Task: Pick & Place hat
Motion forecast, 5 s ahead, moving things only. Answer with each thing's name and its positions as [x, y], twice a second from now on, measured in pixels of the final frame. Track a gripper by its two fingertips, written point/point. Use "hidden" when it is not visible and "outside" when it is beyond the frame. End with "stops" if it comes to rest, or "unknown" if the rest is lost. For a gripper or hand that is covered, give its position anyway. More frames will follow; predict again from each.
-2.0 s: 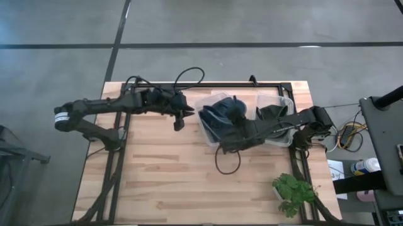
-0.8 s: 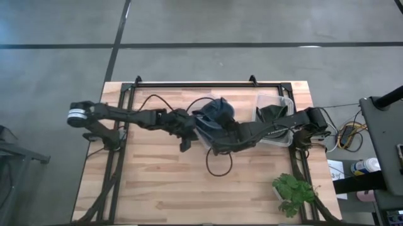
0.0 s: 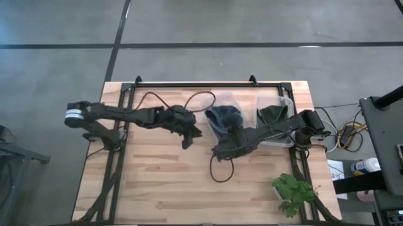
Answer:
robot's left gripper: [201, 133]/[202, 135] [210, 121]/[211, 124] [222, 130]/[222, 132] [219, 125]/[219, 127] [223, 128]/[223, 131] [226, 133]/[226, 135] [218, 125]/[218, 128] [211, 119]/[211, 122] [202, 119]/[202, 122] [199, 115]/[199, 118] [198, 114]/[199, 117]
robot's right gripper: [234, 129]/[234, 129] [233, 129]/[233, 129] [237, 130]/[234, 124] [234, 135]/[234, 128] [235, 139]/[234, 130] [234, 146]/[236, 135] [240, 130]/[250, 129] [243, 130]/[251, 132] [244, 131]/[247, 132] [245, 123]/[245, 123] [236, 125]/[236, 125]

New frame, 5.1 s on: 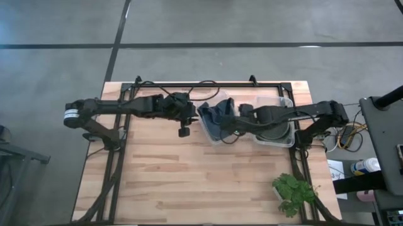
blue denim cap: [217, 119] [214, 125] [212, 126] [212, 126] [213, 126] [212, 127] [211, 130] [210, 131] [209, 130] [204, 126] [198, 120]
clear plastic bin: [219, 119] [214, 123] [213, 125] [213, 126] [213, 126] [212, 126] [211, 128] [210, 129] [209, 128] [205, 124] [199, 119]
robot's left gripper: [198, 115]/[198, 118] [200, 114]/[201, 117] [202, 116]/[203, 119] [201, 118]/[201, 121] [199, 119]/[199, 122] [199, 119]/[199, 122] [198, 115]/[198, 118] [185, 117]/[186, 120] [183, 130]/[184, 132] [187, 122]/[188, 125] [179, 112]/[180, 115]
robot's right gripper: [233, 125]/[233, 125] [228, 133]/[228, 133] [228, 133]/[228, 133] [227, 133]/[231, 133] [233, 122]/[237, 121] [227, 127]/[228, 126] [225, 126]/[227, 125] [230, 121]/[236, 118] [235, 124]/[238, 122] [227, 128]/[230, 126] [220, 122]/[222, 120]

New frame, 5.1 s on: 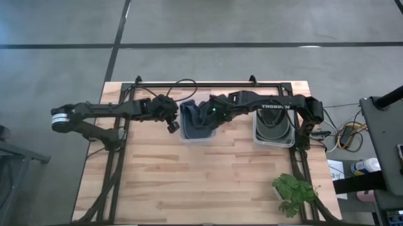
dark green cap: [273, 123] [273, 123] [273, 123] [273, 123] [262, 117] [245, 112] [235, 108] [234, 108] [234, 109] [233, 111] [231, 117]
clear plastic bin: [274, 121] [274, 121] [274, 121] [274, 121] [262, 115] [245, 110] [235, 105] [234, 106] [233, 106] [232, 108] [231, 113]
robot's left gripper: [178, 112]/[179, 115] [174, 107]/[175, 109] [168, 100]/[170, 103] [168, 101]/[169, 103] [166, 104]/[168, 106] [163, 110]/[164, 112] [163, 115]/[164, 118] [166, 114]/[168, 116] stops
robot's right gripper: [218, 120]/[221, 118] [224, 114]/[227, 112] [244, 115]/[251, 112] [249, 117]/[259, 115] [241, 116]/[243, 116] [224, 110]/[226, 110] [213, 104]/[216, 105] [220, 105]/[225, 105] [248, 102]/[253, 101] [248, 108]/[250, 107] [247, 112]/[250, 111]

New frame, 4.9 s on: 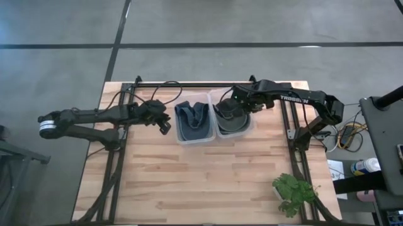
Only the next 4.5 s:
robot's left gripper: [169, 115]/[170, 117] [173, 113]/[175, 115] [172, 107]/[173, 109] [166, 110]/[168, 112] [162, 118]/[163, 119] [163, 125]/[162, 127] [161, 130]/[159, 132] [160, 134]/[159, 136] [162, 140]/[161, 142] [157, 139]/[155, 141]
robot's right gripper: [248, 111]/[250, 111] [244, 114]/[250, 113] [245, 113]/[251, 112] [243, 113]/[249, 111] [243, 109]/[247, 106] [236, 127]/[236, 123] [253, 129]/[252, 126] [255, 131]/[253, 127] [253, 133]/[252, 130] [251, 136]/[251, 132]

